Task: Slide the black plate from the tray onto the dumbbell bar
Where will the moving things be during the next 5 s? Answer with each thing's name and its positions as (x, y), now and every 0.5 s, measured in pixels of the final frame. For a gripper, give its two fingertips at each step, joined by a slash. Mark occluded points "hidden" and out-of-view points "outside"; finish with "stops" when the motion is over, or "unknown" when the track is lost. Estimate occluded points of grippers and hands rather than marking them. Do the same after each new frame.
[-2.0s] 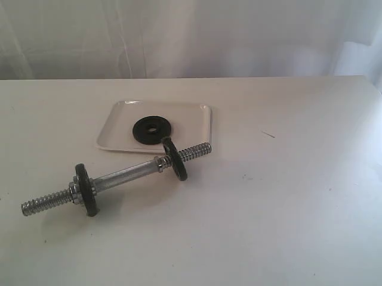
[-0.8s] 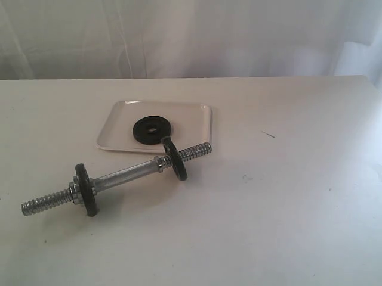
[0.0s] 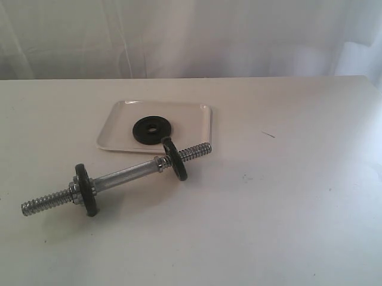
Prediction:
robot's left gripper: outside outside outside (51, 78)/(53, 80) (127, 145)/(128, 146) (134, 142)/(145, 165) (144, 141)/(159, 167) (149, 161)/(163, 185) (152, 164)/(163, 182) (152, 166)/(162, 185) (154, 171)/(161, 184)

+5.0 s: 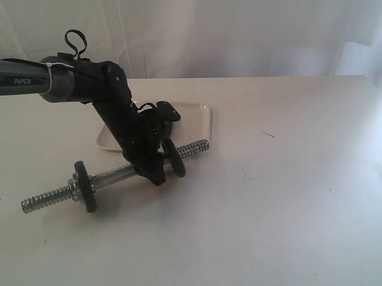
chrome dumbbell bar with plates: (123, 173) (104, 182) (70, 194) (48, 204) (48, 204) stops
robot's left gripper: (154, 171)/(161, 184) (146, 175)/(152, 189) (105, 184)/(110, 199) (79, 194)/(85, 210) (79, 195)/(84, 210) (78, 195)/(84, 211) (78, 195)/(84, 211) (78, 195)/(84, 211) (80, 196)/(87, 211) (80, 196)/(86, 212) (79, 198)/(84, 214)
robot's right gripper: outside outside outside outside outside outside outside outside outside (244, 57)/(244, 57) (178, 108)/(178, 108)

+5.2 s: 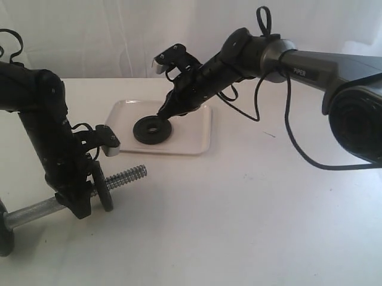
black weight plate: (152, 130) (152, 130) (152, 130) (152, 130) (152, 130) (152, 130) (152, 130) (156, 134) (169, 133) (182, 136) (189, 139)
robot's right gripper: (163, 113)/(163, 113) (151, 114)/(151, 114) (142, 115)/(142, 115) (128, 134)/(168, 121) (135, 136)/(173, 120) (135, 140)/(172, 124) (137, 140)/(171, 126) (140, 141)/(175, 126) (150, 138)/(185, 122) (167, 140)/(201, 123) (172, 148)/(206, 131)

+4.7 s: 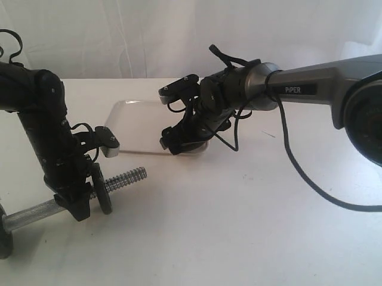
black weight plate: (188, 138) (189, 139) (185, 133) (184, 134) (186, 135) (185, 134) (180, 135) (176, 136) (177, 136) (178, 137) (184, 143)
white tray: (156, 127) (156, 127) (156, 127) (156, 127) (156, 127) (156, 127) (156, 127) (156, 127) (156, 127) (157, 128) (161, 133)
robot's right gripper: (172, 148)/(206, 130) (172, 150)/(205, 133) (171, 147)/(204, 130) (167, 138)/(202, 122) (162, 142)/(199, 125) (167, 140)/(205, 124) (164, 144)/(201, 128) (158, 150)/(194, 133) (159, 149)/(193, 133) (163, 148)/(195, 130) (167, 156)/(199, 139)

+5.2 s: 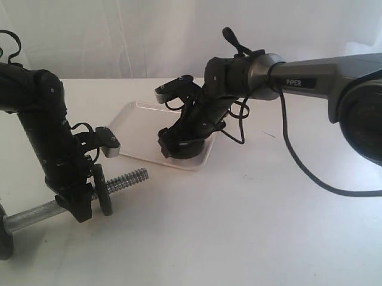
black weight plate: (186, 145) (184, 139) (180, 149) (175, 148) (170, 144) (166, 139) (164, 133) (164, 132) (161, 133) (156, 136) (151, 141)
chrome dumbbell bar with plates: (48, 210) (50, 210) (51, 210) (55, 206) (61, 201) (66, 197) (71, 195) (77, 191) (92, 183) (95, 181) (95, 181)
robot's left gripper: (80, 202)/(85, 218) (82, 202)/(87, 217) (83, 202)/(88, 217) (89, 182)/(94, 198) (91, 182)/(96, 198) (98, 182)/(102, 198) (101, 179)/(106, 195) (105, 174)/(111, 189) (122, 165)/(129, 179) (125, 163)/(132, 177) (125, 163)/(132, 177)
robot's right gripper: (166, 152)/(199, 135) (164, 143)/(198, 132) (162, 153)/(193, 149) (155, 129)/(183, 133) (158, 117)/(178, 129) (155, 133)/(175, 144) (152, 124)/(171, 136) (152, 124)/(171, 136) (149, 126)/(167, 137) (145, 128)/(164, 139) (144, 128)/(164, 139)

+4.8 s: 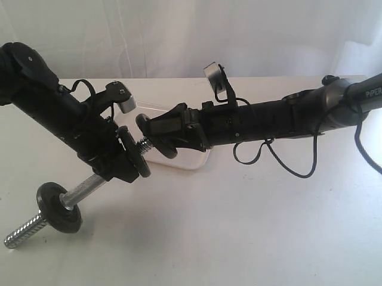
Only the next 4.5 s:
black weight plate: (156, 136) (143, 149) (139, 155) (137, 158) (135, 161) (133, 164) (140, 165) (152, 165) (156, 166) (160, 167)
chrome dumbbell bar with plates: (95, 181) (95, 182) (91, 186) (88, 188) (85, 184) (83, 179) (91, 172) (107, 164) (110, 162) (112, 160)
robot's left gripper: (125, 163)/(132, 177) (125, 164)/(132, 178) (121, 168)/(127, 183) (117, 170)/(123, 185) (105, 171)/(109, 187) (110, 169)/(111, 187) (127, 160)/(127, 180) (140, 158)/(136, 178) (144, 162)/(140, 183) (146, 158)/(140, 178)
robot's right gripper: (145, 128)/(164, 139) (142, 119)/(162, 133) (196, 135)/(209, 136) (314, 159)/(314, 159) (333, 142)/(333, 142) (326, 130)/(326, 130) (322, 126)/(322, 126) stops

